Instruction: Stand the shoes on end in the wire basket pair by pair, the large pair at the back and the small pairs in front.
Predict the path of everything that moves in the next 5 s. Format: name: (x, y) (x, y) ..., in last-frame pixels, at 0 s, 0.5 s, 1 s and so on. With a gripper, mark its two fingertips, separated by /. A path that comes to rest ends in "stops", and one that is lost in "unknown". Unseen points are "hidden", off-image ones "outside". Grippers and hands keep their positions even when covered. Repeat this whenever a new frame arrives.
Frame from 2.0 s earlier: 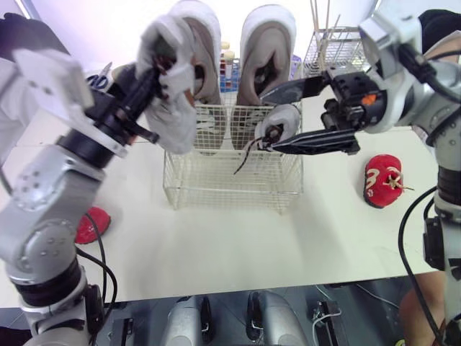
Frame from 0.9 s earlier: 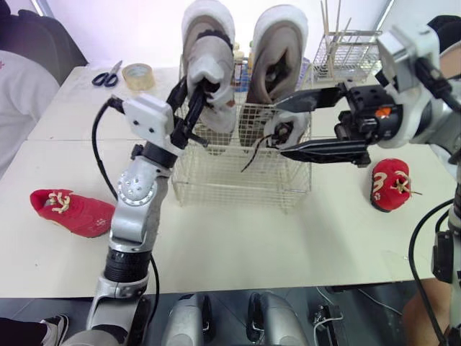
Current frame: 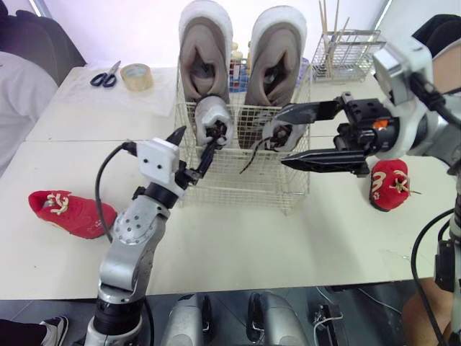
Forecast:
small grey shoe: (214, 128) (215, 129) (217, 130) (214, 131) (210, 132) (206, 132) (202, 133) (201, 132) (202, 131) hidden hidden
small red shoe: (390, 185) (391, 185) (392, 185) (391, 184) (388, 182) (385, 179) (382, 176) hidden hidden hidden (241, 121)
small red shoe: (73, 215) (75, 215) (76, 215) (76, 215) (75, 216) (72, 219) (70, 221) stops
left gripper: (185, 126)/(217, 138) (175, 106)/(207, 118) (165, 85)/(198, 98) (220, 165)/(247, 195) (260, 229)/(281, 272) (252, 231)/(273, 274) (244, 233)/(264, 275) (212, 216)/(231, 250) (163, 185)/(182, 206) (157, 160)/(170, 182) (163, 136)/(168, 162)
right gripper: (274, 117)/(280, 161) outside outside outside (395, 148)/(394, 172) (385, 161)/(389, 175) (374, 175)/(384, 177) outside outside outside (263, 79)/(278, 137)

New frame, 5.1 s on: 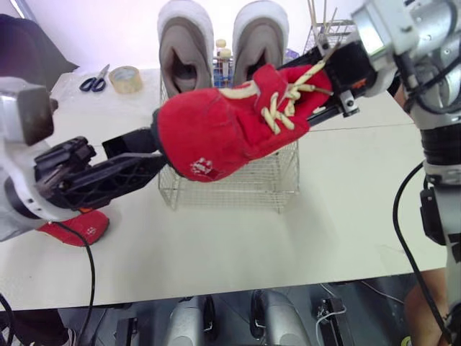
small red shoe: (241, 121) (236, 116) (230, 125) (232, 127) (213, 85) (192, 43) (215, 50) (235, 73) (266, 117) (285, 144) (285, 146)
left gripper: (164, 131)/(168, 158) (163, 137)/(165, 165) (166, 131)/(177, 146) (172, 129)/(183, 130) (155, 106)/(159, 98) (140, 79)/(139, 62) (164, 89)/(167, 77) (175, 115)/(184, 110) (189, 169)/(207, 175) (197, 200)/(221, 213) (197, 197)/(221, 207)
right gripper: (263, 79)/(278, 137) (256, 81)/(269, 133) (249, 89)/(262, 139) (249, 87)/(262, 145) (273, 67)/(278, 105) (288, 45)/(295, 28) (259, 22)/(274, 0) (269, 35)/(270, 26) (285, 88)/(286, 91) (293, 120)/(295, 132) (292, 123)/(292, 134)

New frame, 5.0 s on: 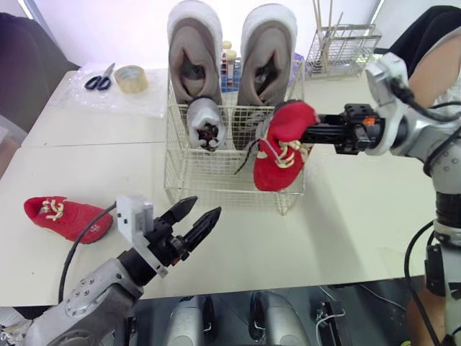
small red shoe: (285, 146) (273, 164) (274, 169) (277, 170) (280, 171) (281, 171) (282, 171) (283, 171) (284, 171) (285, 172) (288, 171)
small red shoe: (70, 219) (70, 219) (70, 219) (68, 221) (66, 223) (67, 222) (69, 219) (92, 204) (145, 168) (197, 133) (196, 134)
left gripper: (197, 197)/(221, 207) (198, 190)/(223, 200) (200, 194)/(223, 204) outside outside outside outside (70, 189)/(79, 191) (126, 148)/(136, 152) (182, 107)/(194, 112) (179, 113)/(189, 116)
right gripper: (292, 123)/(292, 134) (277, 137)/(277, 166) (296, 142)/(292, 166) (269, 141)/(283, 180) (243, 141)/(273, 195) (234, 142)/(270, 200) (239, 143)/(270, 200) (248, 145)/(274, 198) (264, 145)/(285, 192) (281, 146)/(295, 187) (282, 184)/(295, 225)

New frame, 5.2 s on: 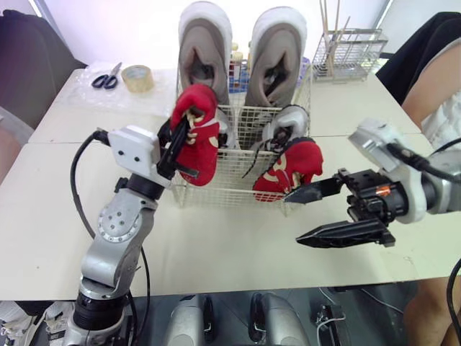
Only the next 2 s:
small red shoe: (195, 134) (203, 150) (212, 166) (222, 169) (230, 171)
left gripper: (177, 115)/(187, 118) (177, 135)/(198, 145) (176, 155)/(208, 173) (146, 182)/(174, 193) (122, 204)/(147, 209)
right gripper: (283, 199)/(295, 240) (281, 205)/(290, 245) (278, 210)/(285, 249) (283, 217)/(290, 254) (287, 223)/(295, 257)

